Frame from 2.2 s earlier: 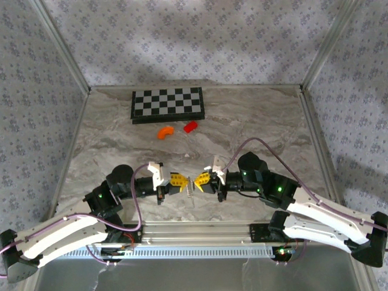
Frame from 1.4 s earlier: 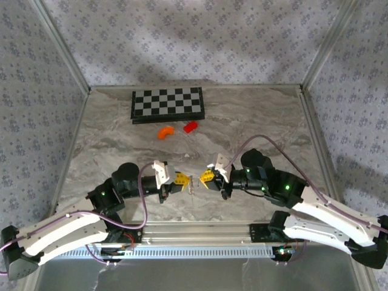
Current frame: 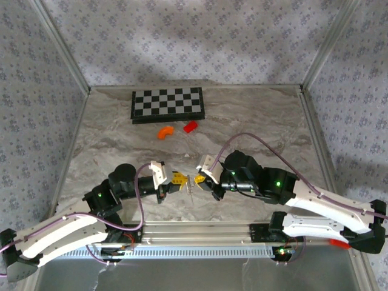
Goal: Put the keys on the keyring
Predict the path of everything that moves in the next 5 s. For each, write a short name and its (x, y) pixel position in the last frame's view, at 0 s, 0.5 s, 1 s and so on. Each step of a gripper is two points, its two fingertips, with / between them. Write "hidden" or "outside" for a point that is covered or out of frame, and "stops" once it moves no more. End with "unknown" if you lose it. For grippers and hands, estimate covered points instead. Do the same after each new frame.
key with black tag: (194, 182) (193, 181) (192, 181) (193, 181) (193, 181) (197, 185) (200, 191) (197, 191) (196, 191) (197, 186) (196, 184)
robot's right gripper: (196, 180)/(196, 180) (195, 179)/(195, 179) (195, 179)/(195, 178) (193, 179)/(193, 179) (195, 178)/(196, 178) (196, 181)/(196, 180) (202, 188)/(202, 188) (198, 190)/(198, 189) (198, 187)/(198, 187) (200, 184)/(200, 184) (198, 182)/(198, 182)

